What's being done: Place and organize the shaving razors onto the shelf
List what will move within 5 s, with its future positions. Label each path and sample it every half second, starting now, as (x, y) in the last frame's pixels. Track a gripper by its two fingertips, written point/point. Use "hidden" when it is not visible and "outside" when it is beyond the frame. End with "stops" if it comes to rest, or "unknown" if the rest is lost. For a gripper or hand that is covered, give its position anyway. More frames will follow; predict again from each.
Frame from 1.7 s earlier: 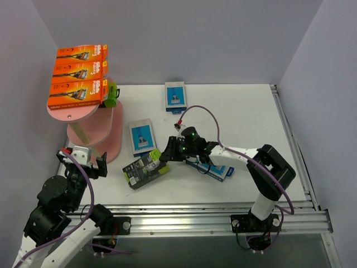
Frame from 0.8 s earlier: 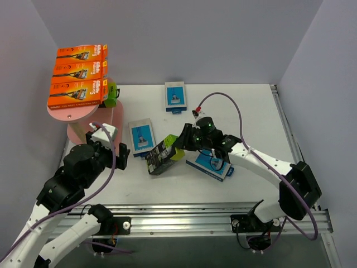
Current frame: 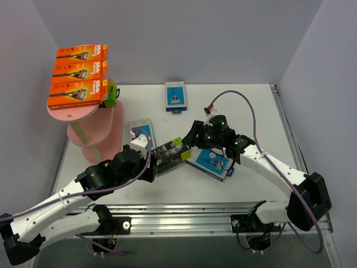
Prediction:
robot's left gripper: (140, 162)/(157, 168) (134, 166)/(152, 168) (133, 166)/(150, 166) (131, 163)/(147, 160) (137, 164)/(152, 161) (140, 165)/(154, 160) (142, 164)/(154, 160) (144, 162)/(156, 158) (144, 160)/(156, 156) (143, 162)/(154, 156) (140, 173)/(152, 169)
robot's right gripper: (183, 140)/(190, 141) (185, 137)/(197, 140) (180, 137)/(192, 139) (178, 141)/(191, 144) (176, 144)/(188, 147) (175, 146)/(186, 148) (179, 147)/(184, 147) (177, 142)/(179, 142) (173, 142)/(174, 142) (170, 143)/(170, 142) (152, 149)/(152, 149)

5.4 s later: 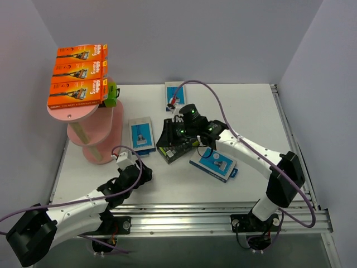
black and green razor box: (178, 145) (178, 145) (178, 145) (178, 145) (179, 144) (180, 143) (178, 142) (172, 147) (168, 149) (165, 151) (165, 151)
robot's left gripper: (140, 174)/(151, 169) (144, 164)/(158, 161) (153, 156)/(167, 153) (158, 152)/(169, 149) (163, 148)/(165, 147) (161, 149)/(163, 148) (159, 151)/(161, 150) (156, 161)/(158, 161) (154, 163)/(156, 162) (149, 164)/(151, 164) (144, 170)/(145, 170)
robot's right gripper: (157, 144)/(160, 144) (193, 123)/(204, 126) (191, 130)/(201, 133) (188, 133)/(197, 136) (188, 134)/(194, 136) (190, 131)/(192, 131) (188, 129)/(190, 129) (176, 133)/(178, 133) (169, 135)/(171, 135) (168, 137)/(168, 137) (163, 142)/(163, 142)

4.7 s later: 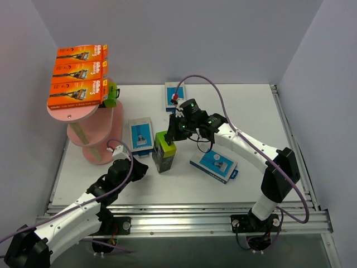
black and green razor box: (165, 152) (165, 150) (164, 156) (164, 160) (164, 160) (164, 160) (164, 160) (164, 160) (164, 160) (164, 160) (154, 153)
robot's left gripper: (145, 166)/(147, 165) (143, 170)/(145, 169) (142, 176)/(144, 175) (141, 178)/(143, 177) (141, 179)/(143, 177) (132, 179)/(143, 174) (127, 180)/(141, 174) (127, 181)/(141, 174) (127, 179)/(138, 174) (120, 173)/(134, 167) (101, 165)/(116, 159)
robot's right gripper: (165, 139)/(165, 139) (161, 141)/(161, 141) (161, 145)/(161, 145) (162, 148)/(163, 147) (159, 144)/(168, 142) (153, 155)/(167, 150) (157, 154)/(171, 149) (155, 157)/(170, 151) (156, 157)/(170, 152) (158, 156)/(166, 153) (151, 149)/(159, 147)

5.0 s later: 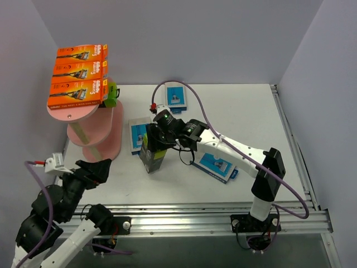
black and green razor box: (153, 152) (142, 130) (132, 121) (122, 113) (115, 111) (107, 110) (100, 111) (99, 112) (100, 114) stops
robot's left gripper: (94, 164)/(110, 158) (61, 164)/(83, 158) (46, 163)/(71, 155) (53, 154)/(78, 149) (52, 159)/(76, 152) stops
robot's right gripper: (149, 147)/(157, 144) (145, 117)/(153, 118) (134, 112)/(141, 114) (128, 107)/(134, 109) (124, 104)/(129, 106) (114, 106)/(119, 108) (107, 108)/(111, 111) (105, 108)/(110, 112) (105, 113)/(113, 118) (106, 115)/(116, 120) (107, 113)/(119, 120)

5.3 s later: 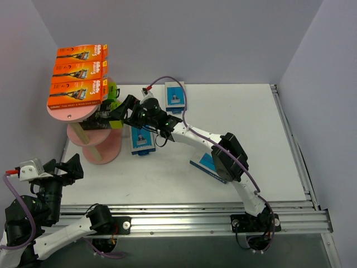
black and green razor box: (101, 116) (101, 116) (101, 116) (101, 116) (101, 115) (99, 115) (95, 116) (93, 117) stops
robot's right gripper: (110, 113)/(122, 120) (117, 110)/(128, 116) (117, 110)/(126, 115) (115, 107)/(123, 112) (112, 109)/(120, 114) (110, 108)/(117, 112) (108, 106)/(115, 111) (106, 107)/(113, 111) (106, 107)/(113, 111) (107, 108)/(113, 112) (106, 111)/(112, 115)

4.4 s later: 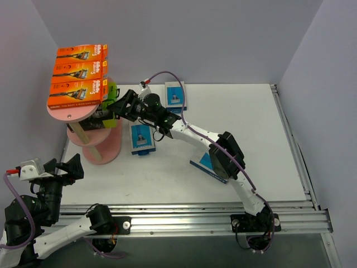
robot's left gripper: (55, 158)/(78, 153) (55, 158)/(78, 153) (55, 158)/(78, 153) (55, 158)/(78, 153) (55, 158)/(78, 153) (61, 155)/(85, 151) (64, 154)/(89, 151) stops
robot's right gripper: (107, 108)/(113, 112) (107, 110)/(113, 114) (106, 113)/(113, 117) (119, 110)/(126, 115) (150, 125)/(156, 130) (146, 154)/(150, 157) (143, 157)/(145, 160) (143, 157)/(145, 159) (143, 154)/(145, 156) (144, 153)/(145, 154) (145, 152)/(145, 152)

